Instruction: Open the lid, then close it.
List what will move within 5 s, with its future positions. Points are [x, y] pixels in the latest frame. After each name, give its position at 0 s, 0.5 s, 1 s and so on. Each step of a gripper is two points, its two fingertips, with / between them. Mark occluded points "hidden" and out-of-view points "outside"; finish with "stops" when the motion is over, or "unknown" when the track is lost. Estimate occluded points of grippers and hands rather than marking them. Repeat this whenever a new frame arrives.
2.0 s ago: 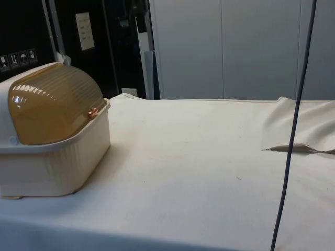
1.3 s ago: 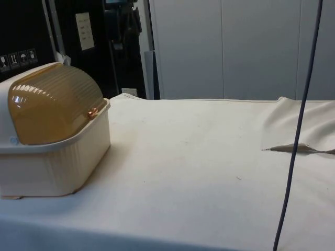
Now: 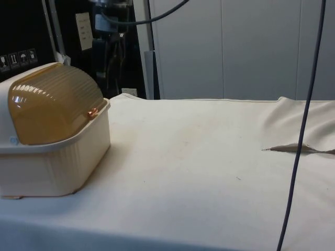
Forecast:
translucent amber lid: [54, 104] [54, 104] [54, 104] [54, 104] [54, 104] [54, 104] [54, 104] [51, 102] [47, 98] [44, 96] [42, 95]
black robot gripper: [102, 88]/[116, 79] [104, 94]/[113, 89] [104, 102]/[107, 100] [101, 112]/[104, 110] [101, 115]/[103, 113] [98, 116]/[101, 114] [97, 116]/[100, 114] [93, 112]/[96, 110] [88, 103]/[91, 101] [82, 94]/[85, 92] [76, 85]/[79, 84]

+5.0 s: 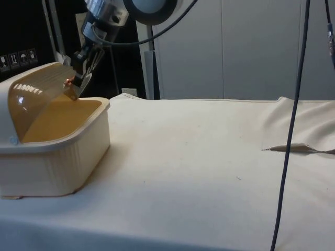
translucent amber lid: [42, 95] [36, 94] [31, 93] [28, 93] stops
black robot gripper: [76, 85]/[79, 84] [65, 83]/[68, 81] [54, 76]/[57, 75] [47, 61]/[50, 60] [39, 42]/[42, 41] [32, 22]/[35, 21] [34, 27]/[37, 26] [31, 31]/[38, 30] [22, 30]/[46, 25] [8, 35]/[33, 29] [4, 38]/[23, 35]

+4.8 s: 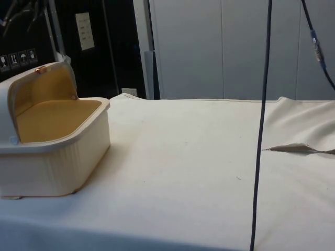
translucent amber lid: [27, 94] [27, 94] [27, 94] [27, 94] [27, 94] [29, 93] [31, 93] [33, 93] [39, 94] [47, 98] [54, 104]
black robot gripper: [2, 37]/[27, 31] [7, 41]/[16, 39] [16, 51]/[18, 50] [28, 66]/[30, 65] [28, 66]/[31, 65] [34, 69]/[36, 67] [39, 71]/[42, 70] [44, 73]/[47, 72] [56, 77]/[59, 75] [67, 81]/[70, 79] [78, 86]/[81, 85]

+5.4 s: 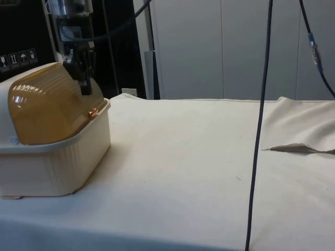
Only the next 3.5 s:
black robot gripper: [86, 95]/[88, 93] [95, 103]/[98, 101] [108, 104]/[110, 102] [122, 102]/[124, 100] [131, 101]/[133, 98] [133, 100]/[135, 98] [133, 100]/[135, 98] [131, 101]/[138, 94]

